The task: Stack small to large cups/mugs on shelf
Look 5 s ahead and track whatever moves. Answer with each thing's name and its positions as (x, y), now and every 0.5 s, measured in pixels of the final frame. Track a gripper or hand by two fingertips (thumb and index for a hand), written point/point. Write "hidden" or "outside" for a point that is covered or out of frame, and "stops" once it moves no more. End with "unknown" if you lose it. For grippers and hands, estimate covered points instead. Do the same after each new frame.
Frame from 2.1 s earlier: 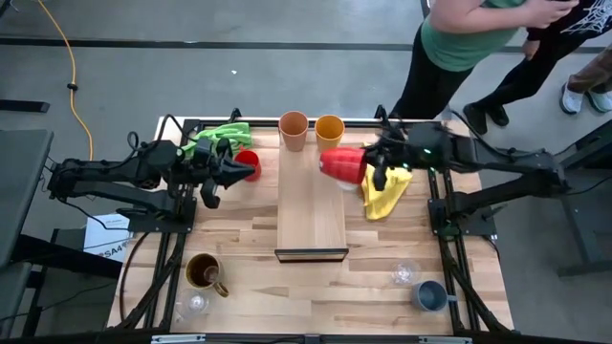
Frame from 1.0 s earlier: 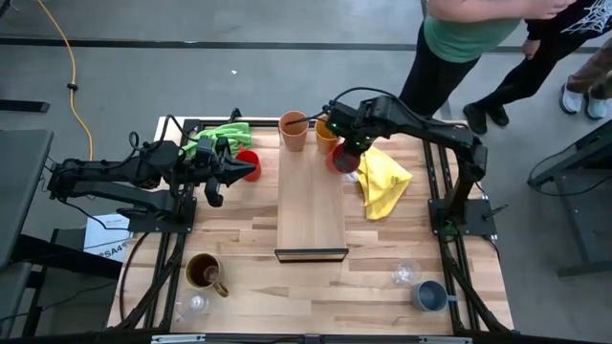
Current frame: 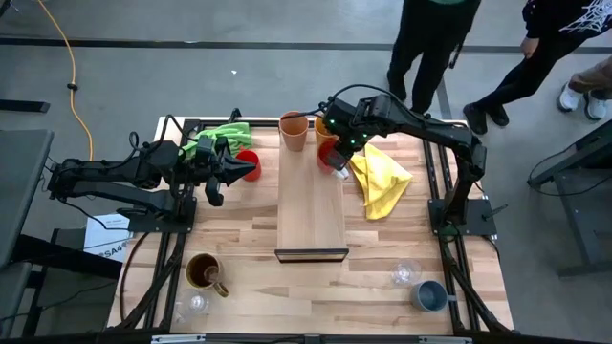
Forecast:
robot's left gripper: (256, 166)/(256, 166) (256, 166)/(256, 166) (256, 166)/(256, 166) (256, 166)/(256, 166) (256, 167)/(256, 167) (256, 168)/(256, 168) (256, 168)/(256, 169) (239, 198)/(240, 208) (207, 242)/(204, 254) (206, 250)/(203, 261) (205, 250)/(204, 262)
robot's right gripper: (340, 154)/(343, 150) (340, 154)/(343, 149) (340, 149)/(344, 144) (353, 149)/(356, 144) (371, 164)/(372, 159) stops

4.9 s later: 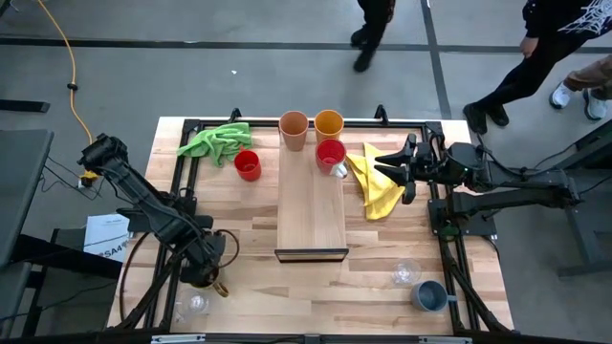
brown and teal mug: (206, 273) (205, 273) (215, 259) (229, 242) (259, 211) (290, 180) (290, 178) (289, 167) (287, 157) (290, 161) (290, 161)
hand on the right: (532, 51)/(527, 56) (524, 43)/(518, 48) (522, 41)/(516, 46) (521, 40)/(515, 46) (522, 40)/(517, 46) stops
robot's left gripper: (206, 251)/(204, 262) (208, 254)/(208, 257) (208, 254)/(208, 256) (225, 224)/(225, 226) (274, 176)/(275, 177) (284, 170)/(284, 171) (284, 169)/(284, 170) (278, 152)/(278, 153) (275, 149)/(276, 150) (279, 151)/(280, 152) (280, 149)/(281, 150)

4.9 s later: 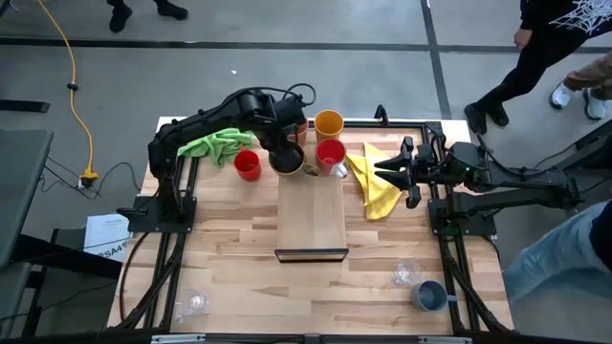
robot's left gripper: (280, 149)/(281, 150) (282, 151)/(283, 152) (283, 149)/(286, 153) (287, 147)/(291, 153) (289, 146)/(294, 152) (293, 148)/(297, 154) (292, 147)/(298, 156) (289, 144)/(299, 160) (288, 142)/(297, 156) (291, 116)/(297, 132) (276, 124)/(278, 143)

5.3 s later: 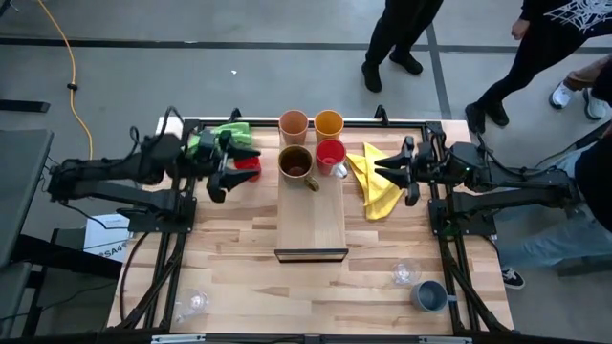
robot's left gripper: (260, 154)/(258, 171) (252, 164)/(250, 179) (251, 158)/(250, 172) (251, 157)/(250, 171) (250, 166)/(250, 167) stops
robot's right gripper: (374, 169)/(374, 163) (374, 165)/(375, 159) (374, 166)/(374, 160) (374, 166)/(375, 160) (374, 166)/(375, 160) (373, 169)/(373, 164) (410, 249)/(410, 244) (438, 289)/(439, 273) (429, 289)/(430, 275) (429, 288)/(430, 277) (432, 284)/(432, 284)

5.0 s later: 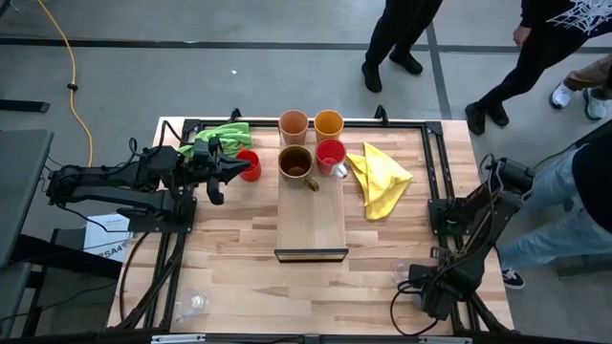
blue-gray mug: (430, 296) (436, 317) (369, 238) (343, 183) (343, 174) (342, 172) (342, 187) (339, 193) stops
robot's left gripper: (251, 163)/(251, 163) (251, 163)/(251, 163) (251, 166)/(251, 166) (256, 171)/(256, 171) (263, 169)/(263, 169) stops
robot's right gripper: (432, 284)/(432, 284) (433, 303)/(433, 303) (374, 225)/(374, 225) (349, 170)/(349, 170) (348, 161)/(348, 161) (349, 160)/(349, 160) (352, 178)/(352, 178) (348, 183)/(348, 183) stops

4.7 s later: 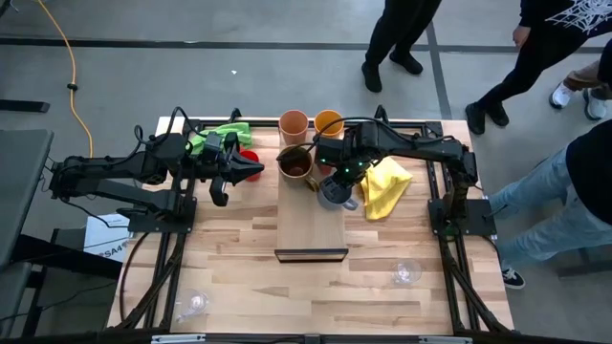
robot's left gripper: (264, 168)/(264, 168) (264, 168)/(264, 168) (264, 168)/(264, 168) (264, 168)/(264, 168) (264, 170)/(264, 170) (252, 172)/(252, 172) (250, 163)/(250, 163) (250, 163)/(250, 163) (255, 158)/(255, 160) (236, 153)/(246, 159) (242, 159)/(249, 165)
robot's right gripper: (345, 185)/(345, 185) (343, 185)/(347, 182) (338, 184)/(342, 180) (337, 180)/(342, 176) (346, 187)/(348, 181) (379, 175)/(383, 170) (376, 161)/(377, 155) (377, 163)/(378, 156) (377, 163)/(378, 157) (377, 165)/(377, 159) (376, 165)/(376, 164)

